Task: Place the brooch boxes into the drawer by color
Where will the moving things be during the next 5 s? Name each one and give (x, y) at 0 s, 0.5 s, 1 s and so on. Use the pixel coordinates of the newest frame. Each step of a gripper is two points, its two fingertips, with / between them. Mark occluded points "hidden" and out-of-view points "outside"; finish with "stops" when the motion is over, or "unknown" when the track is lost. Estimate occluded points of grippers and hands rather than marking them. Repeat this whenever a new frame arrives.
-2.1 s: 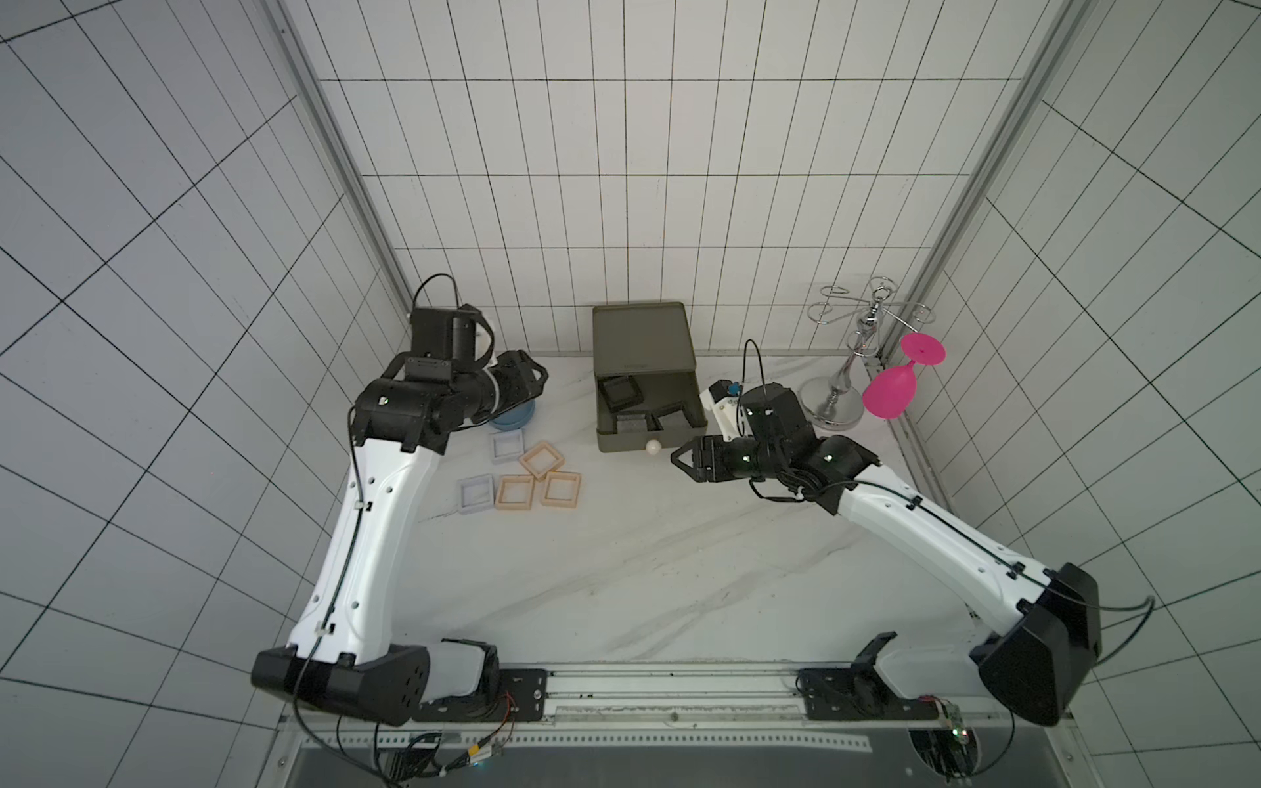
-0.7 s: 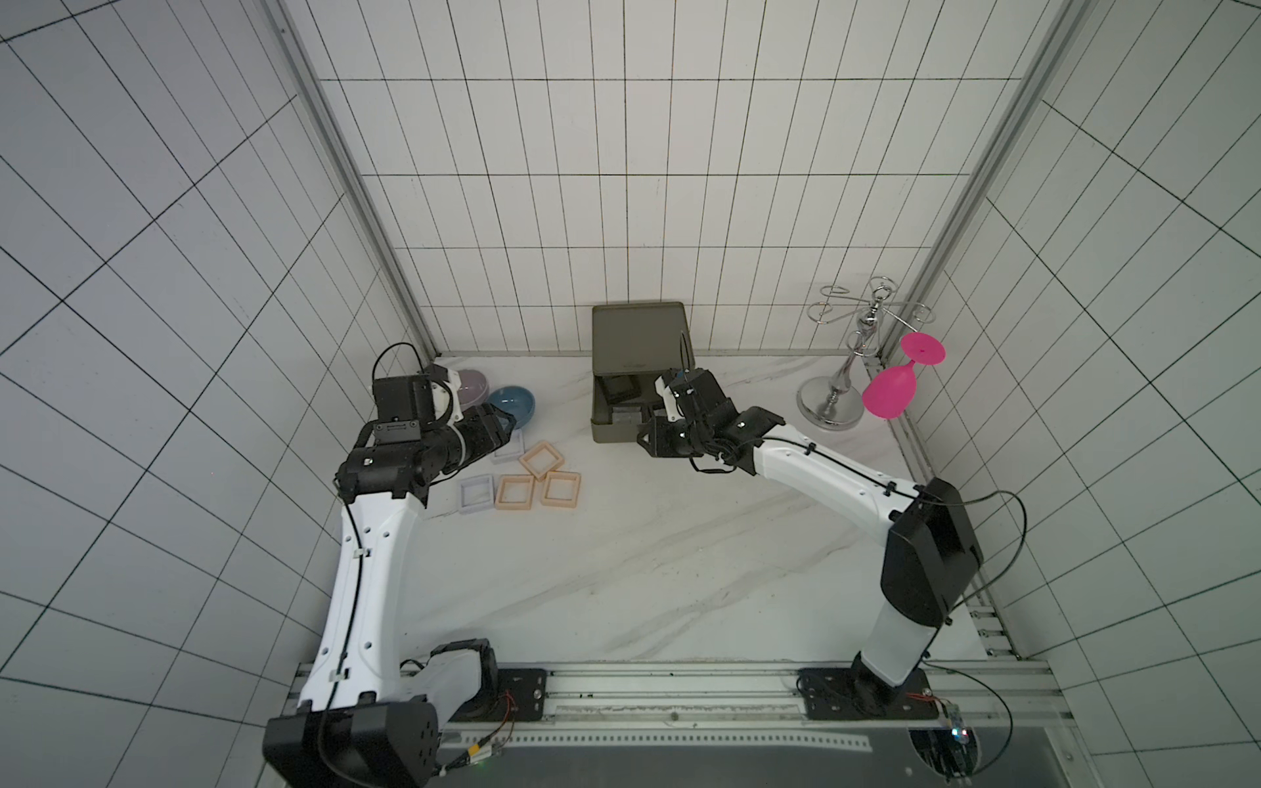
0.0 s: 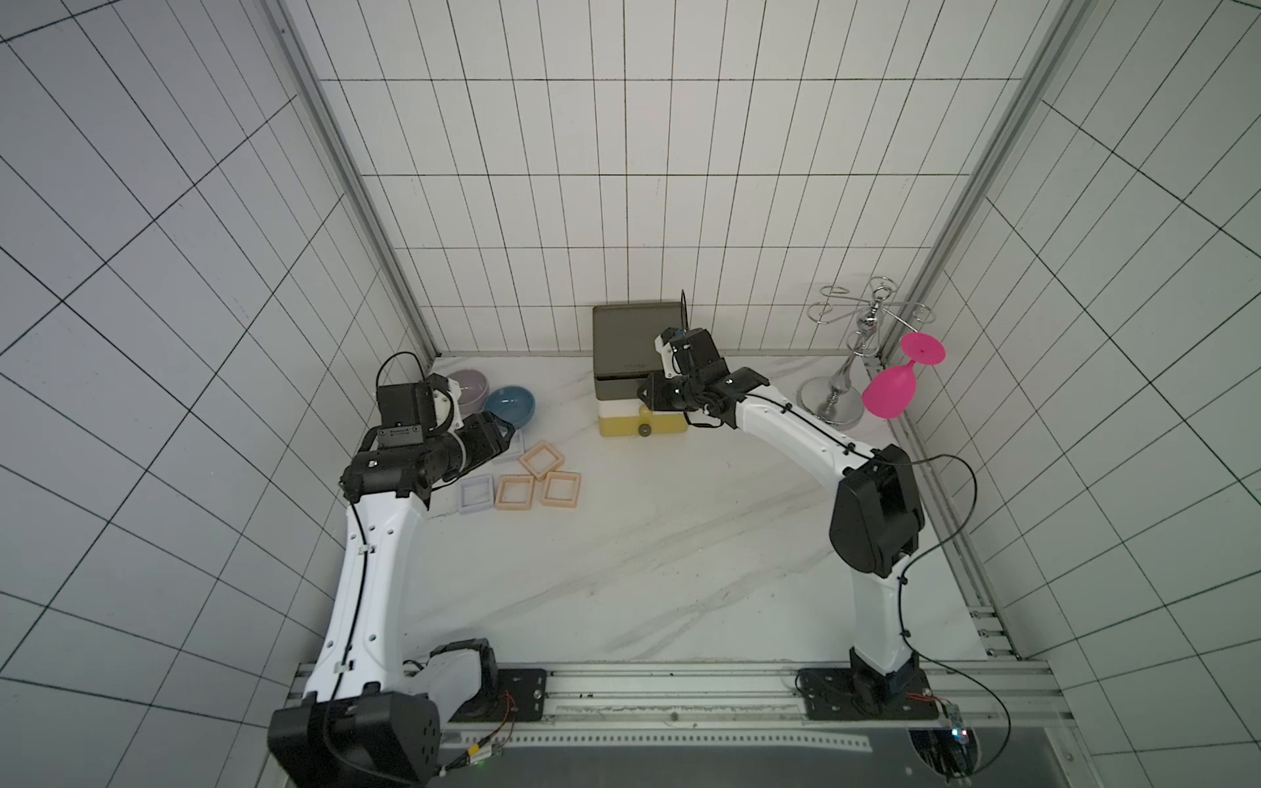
robot's right gripper: (640, 392)/(651, 392) (633, 386)/(653, 386) (654, 397)/(681, 401) (661, 396)/(676, 411) (659, 406)/(669, 423) (650, 391)/(659, 407) (646, 394)/(655, 410) (644, 394)/(652, 410) stops

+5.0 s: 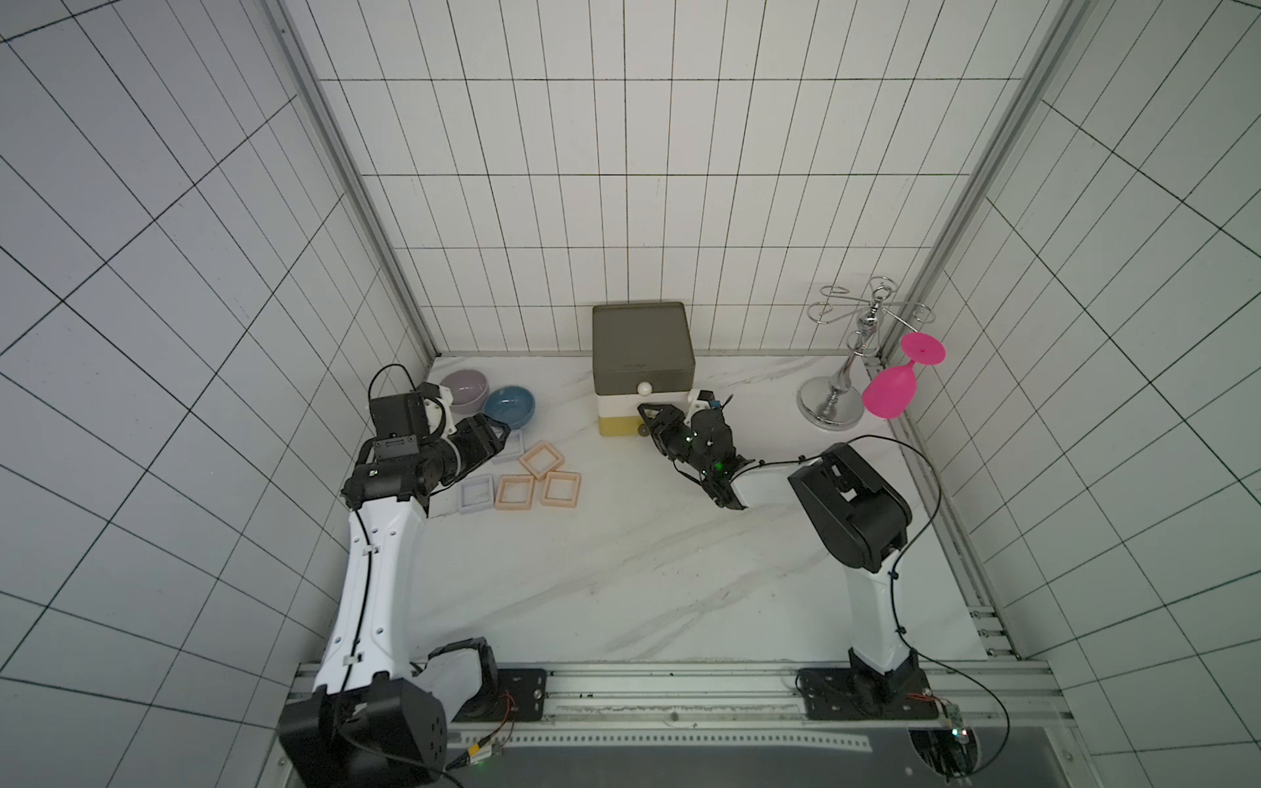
white drawer with yellow knob: (644, 386) (644, 386) (642, 386) (642, 390) (643, 408) (644, 426) stops
robot's left gripper: (483, 446)/(508, 428) (483, 446)/(508, 428) (483, 447)/(508, 429) (484, 448)/(508, 429) (480, 456)/(505, 436) (476, 464)/(502, 444) (473, 471)/(500, 451) (464, 486)/(492, 463) (433, 509)/(455, 481) (437, 510)/(453, 491) (456, 506)/(473, 489)
robot's right gripper: (641, 405)/(648, 419) (641, 401)/(647, 413) (641, 403)/(646, 412) (642, 409)/(646, 417) (642, 437)/(647, 445) (644, 455)/(649, 463) (641, 456)/(650, 471) (644, 453)/(660, 469) (660, 475)/(684, 483) (671, 479)/(697, 485) (680, 474)/(705, 480)

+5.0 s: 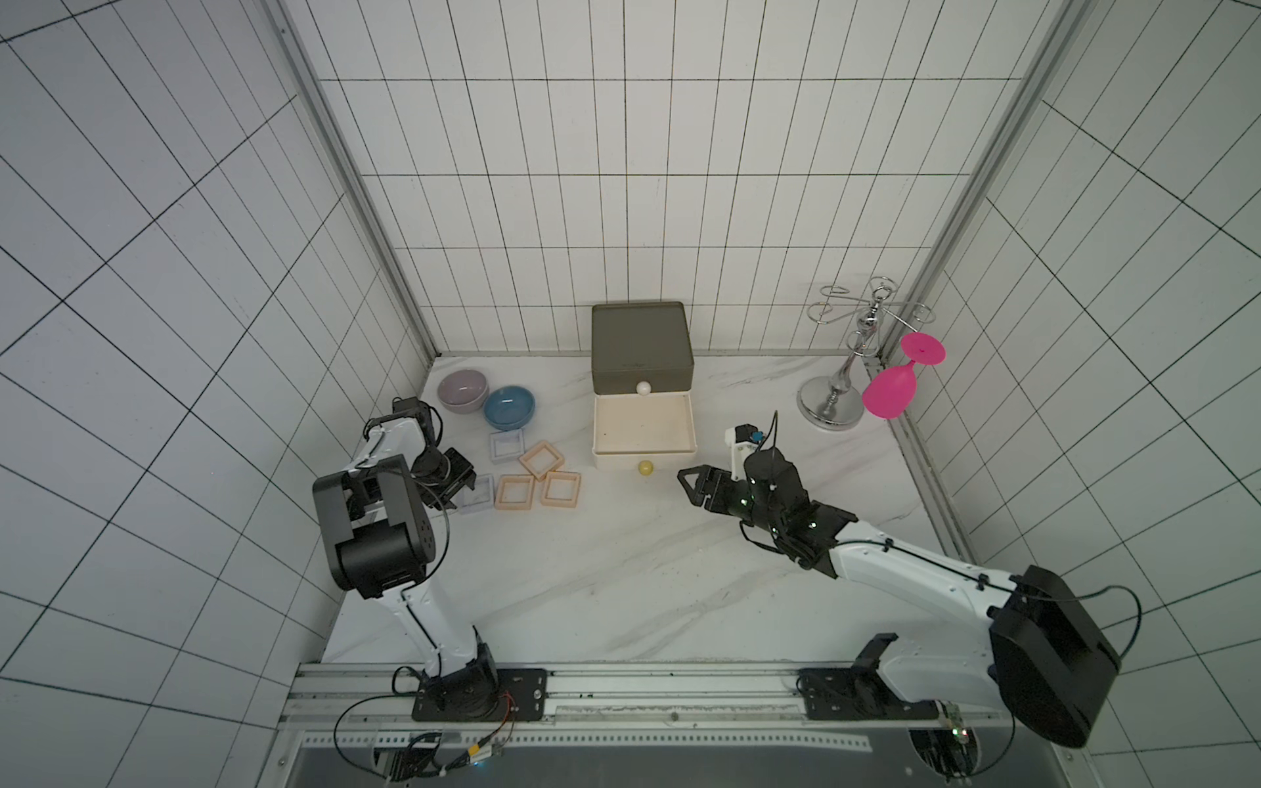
white square brooch box: (477, 492) (477, 492) (477, 488) (487, 480) (537, 458) (587, 435) (618, 426) (620, 437) stops
robot's left gripper: (456, 506)/(473, 489) (457, 506)/(470, 495) (463, 502)/(466, 500) (478, 478)/(481, 476) (556, 416)/(559, 415) (593, 428)/(596, 427) (604, 434)/(607, 433) (605, 437)/(610, 437) (600, 430)/(619, 427) (469, 420)/(493, 405) (473, 459)/(490, 447)
robot's right gripper: (680, 474)/(705, 480) (682, 476)/(707, 482) (685, 477)/(711, 484) (689, 478)/(715, 484) (720, 474)/(747, 480) (750, 488)/(779, 495) (749, 491)/(778, 499) (746, 493)/(776, 500) (745, 487)/(776, 493) (725, 496)/(757, 496) (710, 497)/(741, 496)

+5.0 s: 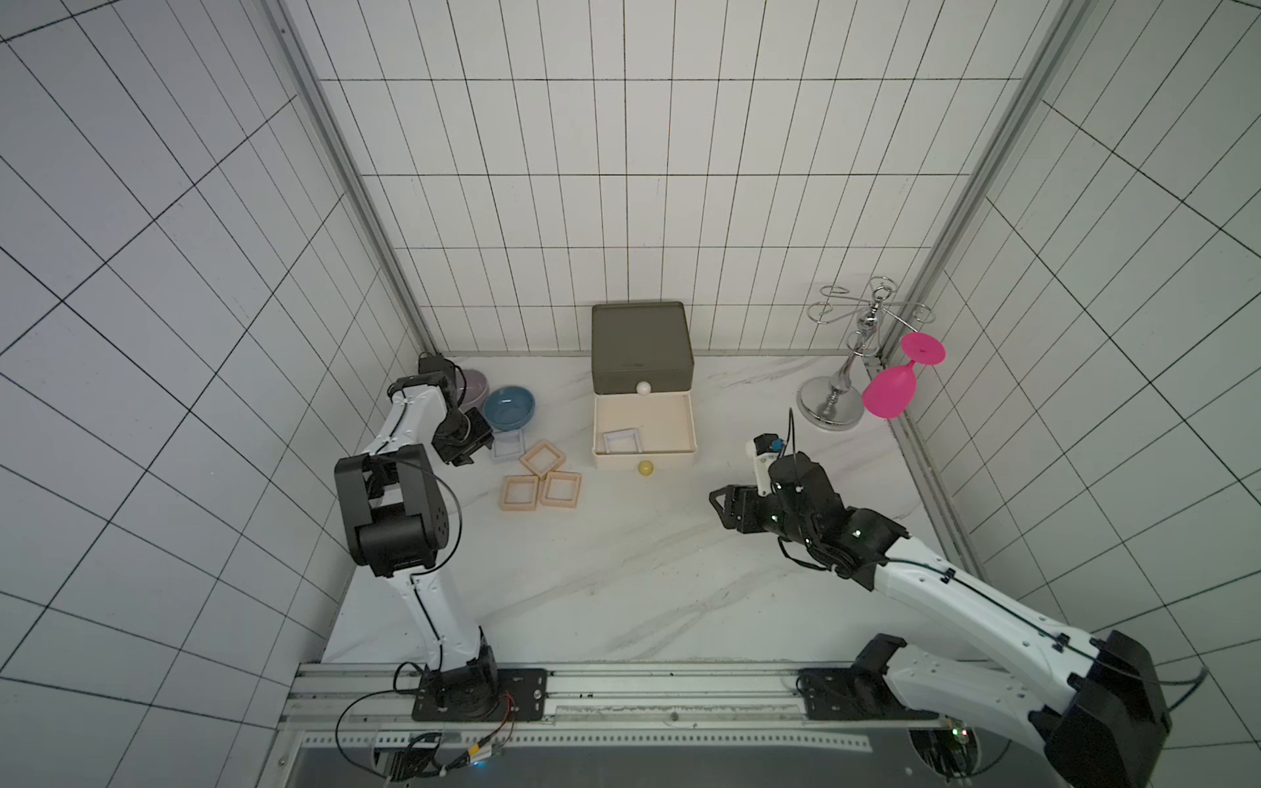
white square brooch box: (508, 445) (508, 445) (507, 445) (503, 444) (504, 451) (519, 419) (601, 410) (626, 419) (624, 427) (621, 436) (621, 437)
robot's left gripper: (473, 459)/(490, 447) (485, 444)/(500, 435) (493, 450)/(501, 445) (495, 452)/(498, 450) (495, 457)/(497, 456) (490, 422)/(492, 421) (584, 415)/(586, 415) (610, 427)/(613, 427) (607, 432)/(610, 432) (600, 439)/(616, 438) (587, 410)/(607, 405)

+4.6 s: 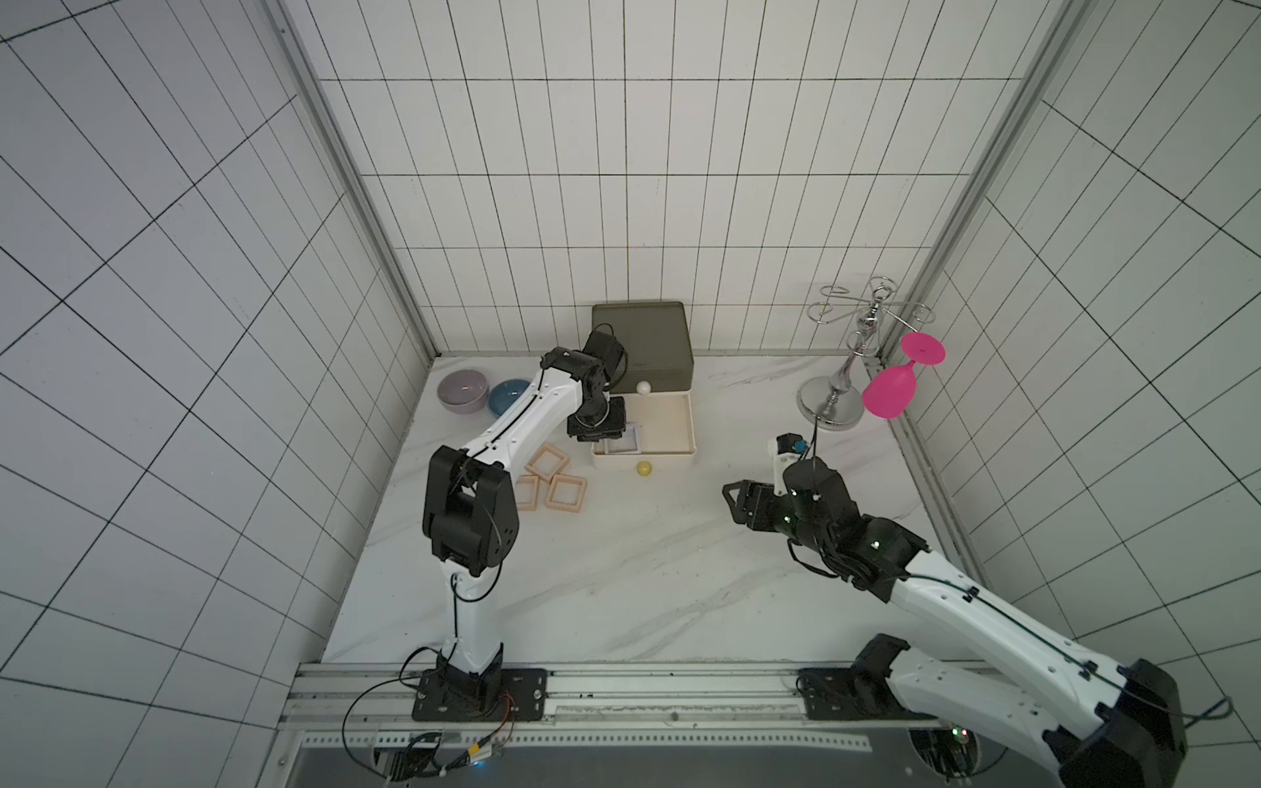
white drawer with yellow knob: (644, 427) (644, 427) (644, 423) (644, 412) (644, 403) (644, 398) (644, 397) (644, 390) stops
white square brooch box: (621, 441) (621, 441) (621, 436) (623, 424) (625, 414) hidden hidden hidden hidden hidden hidden
white square brooch box: (621, 437) (621, 437) (621, 432) (623, 420) (624, 408) (623, 402) (623, 401) (623, 396) hidden hidden hidden
robot's left gripper: (599, 438)/(617, 436) (570, 399)/(591, 393) (488, 467)/(508, 453) (489, 473)/(507, 459) (494, 468)/(512, 454) stops
robot's right gripper: (724, 490)/(755, 494) (717, 495)/(749, 497) (705, 483)/(707, 483) (672, 462)/(673, 462) (663, 418)/(665, 418) (687, 409)/(688, 409) (691, 413)/(692, 413) (683, 408)/(683, 409) (679, 402)/(680, 402) (666, 406)/(673, 414) (660, 415)/(666, 425)

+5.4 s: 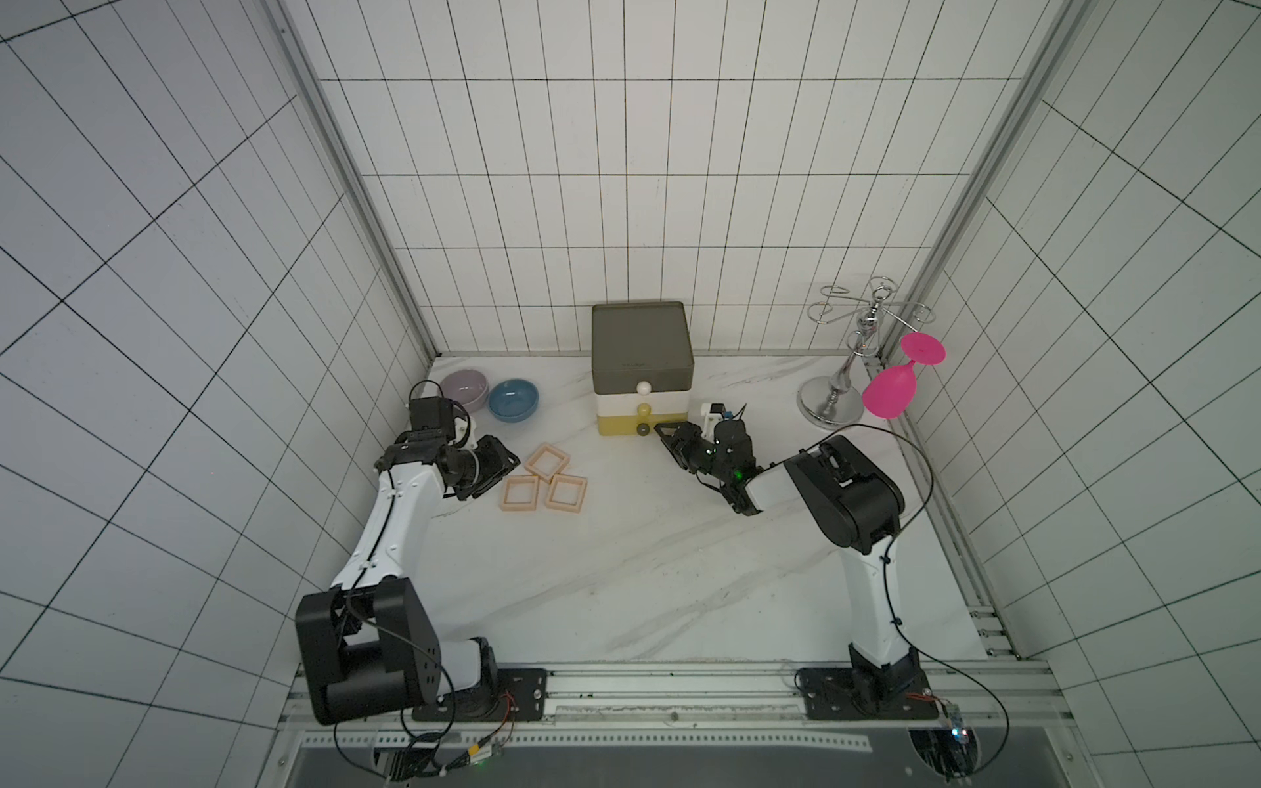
robot's right gripper: (655, 426)/(662, 438) (642, 420)/(648, 432) (642, 420)/(648, 432) (645, 425)/(651, 437) (643, 425)/(650, 438) (641, 421)/(647, 433) (642, 423)/(646, 430) (644, 436)/(648, 442) (632, 460)/(639, 470) (637, 452)/(647, 465) (641, 444)/(650, 458)

